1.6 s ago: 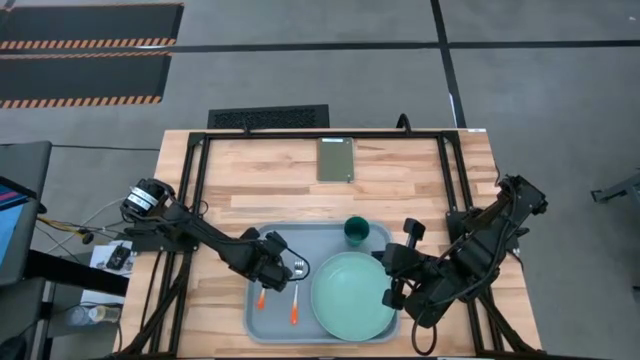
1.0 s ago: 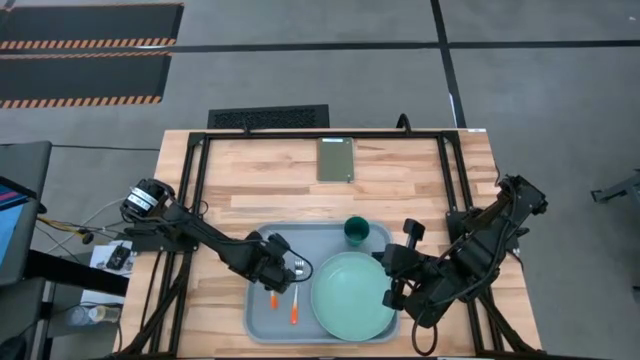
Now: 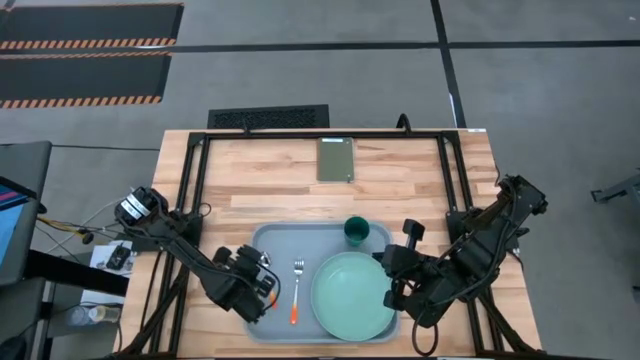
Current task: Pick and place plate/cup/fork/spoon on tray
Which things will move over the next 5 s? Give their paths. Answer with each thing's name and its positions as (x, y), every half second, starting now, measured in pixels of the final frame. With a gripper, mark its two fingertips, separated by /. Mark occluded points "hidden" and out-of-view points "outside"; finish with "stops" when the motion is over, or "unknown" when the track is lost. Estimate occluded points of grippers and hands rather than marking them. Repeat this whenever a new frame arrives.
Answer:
robot's left gripper: (255, 264)/(255, 264) (256, 256)/(256, 256) (257, 254)/(257, 254) (262, 254)/(262, 254) (266, 253)/(266, 253) (270, 254)/(270, 254) (273, 248)/(273, 248) (293, 245)/(293, 245) (298, 247)/(303, 257) (303, 240)/(304, 252) (301, 249)/(300, 261)

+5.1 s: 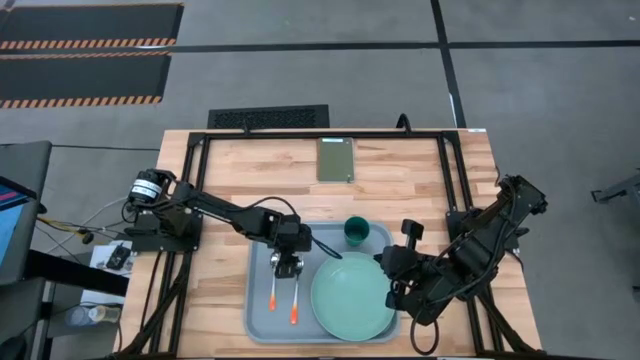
robot's left gripper: (301, 248)/(300, 260) (302, 251)/(301, 262) (303, 251)/(302, 258) (300, 253)/(300, 254) (294, 252)/(294, 252) (295, 249)/(295, 249) (294, 248)/(294, 248) (291, 247)/(291, 247) (291, 247)/(291, 248) (291, 244)/(291, 250) (302, 239)/(301, 248)

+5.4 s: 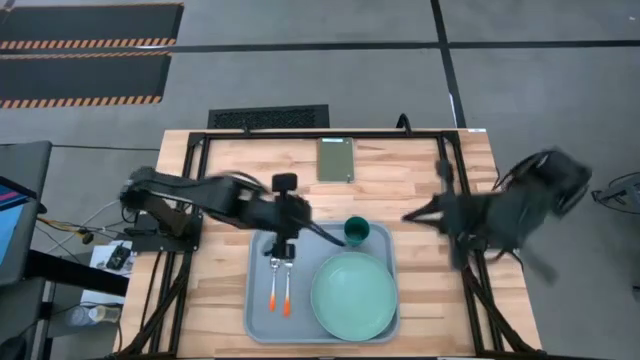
robot's left gripper: (307, 211)/(307, 221) (261, 197)/(260, 208) (251, 204)/(249, 212) (247, 210)/(246, 218) (248, 214)/(246, 222) stops
robot's right gripper: (403, 223)/(403, 220) (428, 208)/(427, 205) (427, 206)/(426, 203) (420, 211)/(419, 208) (408, 219)/(408, 217) (402, 218)/(402, 216) stops

